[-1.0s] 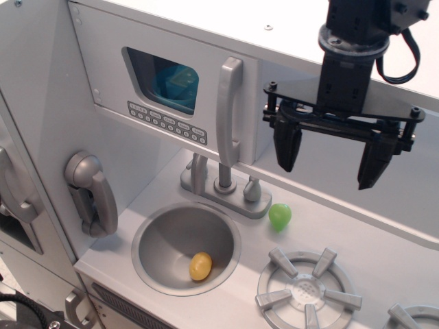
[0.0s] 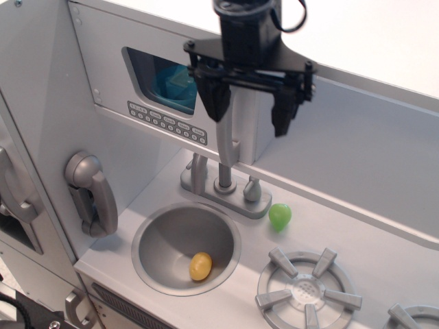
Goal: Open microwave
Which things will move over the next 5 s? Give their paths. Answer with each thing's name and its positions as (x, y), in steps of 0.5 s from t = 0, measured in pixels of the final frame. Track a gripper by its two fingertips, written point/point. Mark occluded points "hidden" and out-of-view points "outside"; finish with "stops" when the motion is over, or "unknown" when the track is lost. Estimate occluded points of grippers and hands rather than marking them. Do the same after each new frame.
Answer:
white microwave door with gray handle: (169, 88) (169, 88) (169, 88) (169, 88) (157, 96) (151, 100) (151, 100) (151, 100) (151, 100) (135, 110) (97, 124)
black two-finger gripper: (217, 121)/(280, 136) (203, 105)/(264, 119) (199, 94)/(259, 107) (210, 96)/(240, 103) (180, 114)/(205, 125) (144, 141)/(195, 168) (240, 160)/(305, 190) (278, 120)/(346, 141) (233, 92)/(292, 108) (182, 102)/(232, 124) (122, 114)/(168, 138)

